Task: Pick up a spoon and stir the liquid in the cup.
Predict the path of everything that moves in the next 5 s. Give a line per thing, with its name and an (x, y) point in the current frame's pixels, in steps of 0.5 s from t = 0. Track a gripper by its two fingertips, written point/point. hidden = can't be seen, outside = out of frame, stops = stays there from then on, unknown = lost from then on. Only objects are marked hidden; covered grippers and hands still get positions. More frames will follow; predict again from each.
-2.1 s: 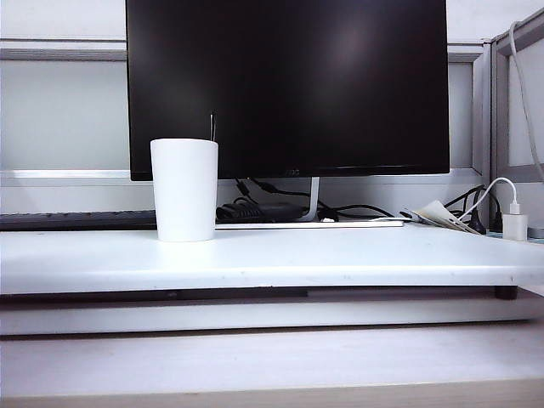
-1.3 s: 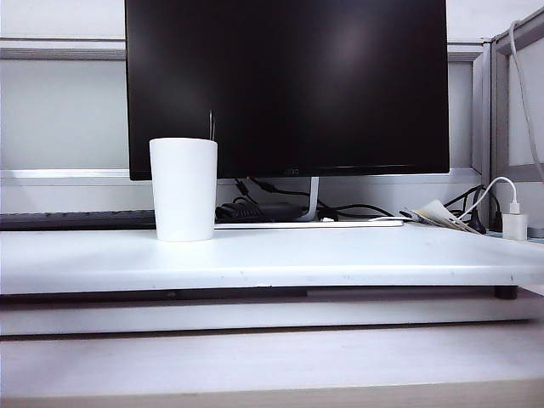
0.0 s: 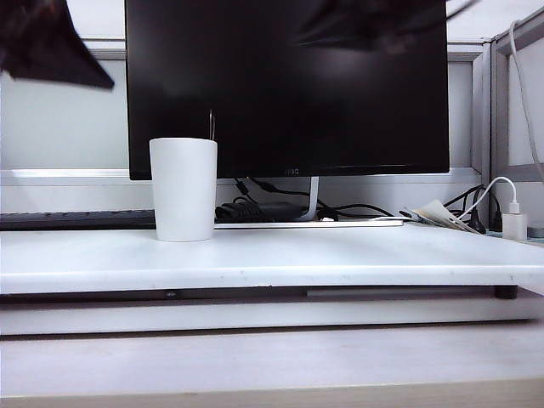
metal spoon: (201, 174) (201, 174) (201, 174) (201, 174) (199, 172) (181, 156) (185, 164) (182, 156) (188, 143) (184, 142) (189, 151)
robot's left gripper: (120, 87)/(120, 87) (130, 94)/(130, 94) (130, 92)/(130, 92) (131, 89)/(131, 89) (132, 85)/(132, 85) (134, 83)/(134, 83) stops
robot's right gripper: (294, 30)/(296, 32) (197, 90)/(233, 113) (182, 102)/(224, 110) (182, 125)/(225, 128) (200, 127)/(203, 127) (169, 96)/(172, 97) (199, 116)/(202, 117) (178, 113)/(181, 114) (184, 86)/(187, 87) (186, 112)/(189, 113) (162, 89)/(165, 90)

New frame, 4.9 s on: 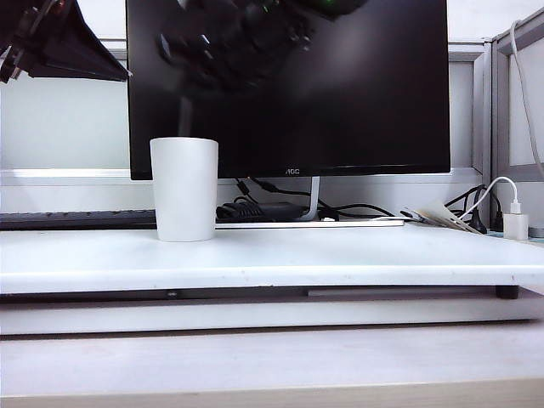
metal spoon: (184, 142) (202, 173) (203, 163) (200, 163) (203, 170) (205, 172) (189, 168) (191, 163) (196, 173) (185, 156) (195, 161)
robot's right gripper: (175, 93)/(178, 94) (199, 128)/(202, 128) (177, 122)/(180, 123) (161, 105)/(164, 106) (189, 116)/(192, 116) (181, 120)/(184, 120) (162, 109)/(165, 110) (188, 117)/(191, 118) (179, 123)/(182, 124) (181, 95)/(183, 96) (193, 126)/(196, 127)

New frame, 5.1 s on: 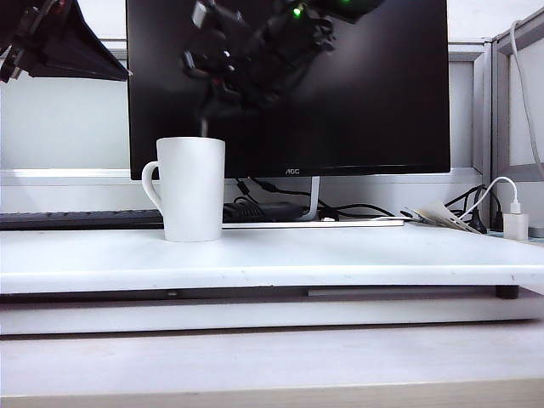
metal spoon: (201, 165) (187, 158) (200, 160) (205, 163) (197, 163) (184, 142) (211, 164) (201, 172) (193, 163) (207, 174) (204, 172)
robot's right gripper: (189, 115)/(192, 115) (179, 129)/(182, 129) (163, 104)/(166, 105) (206, 126)/(208, 126) (204, 118)/(206, 119) (171, 89)/(173, 90) (199, 110)/(202, 111) (188, 124)/(190, 125) (164, 108)/(167, 108) (194, 110)/(197, 111) (206, 132)/(209, 132)

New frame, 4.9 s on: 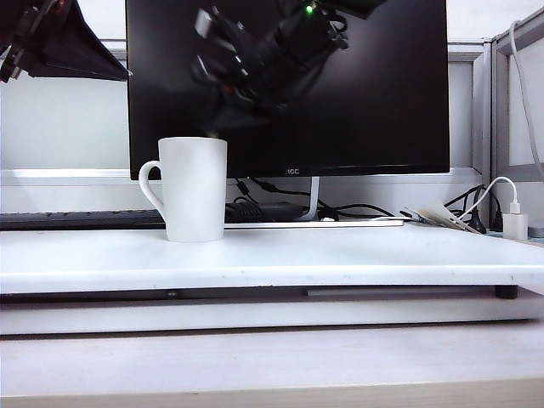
metal spoon: (207, 174) (196, 163) (207, 158) (209, 166) (201, 165) (212, 173) stops
robot's left gripper: (135, 79)/(135, 79) (135, 79)/(135, 79) (135, 79)/(135, 79) (135, 79)/(135, 79) (135, 79)/(135, 79) (135, 79)/(135, 79) (135, 79)/(135, 79) outside outside outside outside
robot's right gripper: (196, 128)/(199, 128) (179, 97)/(181, 97) (208, 117)/(211, 118) (184, 115)/(187, 115) (176, 95)/(179, 96) (203, 118)/(206, 119) (194, 85)/(222, 91) outside outside outside outside

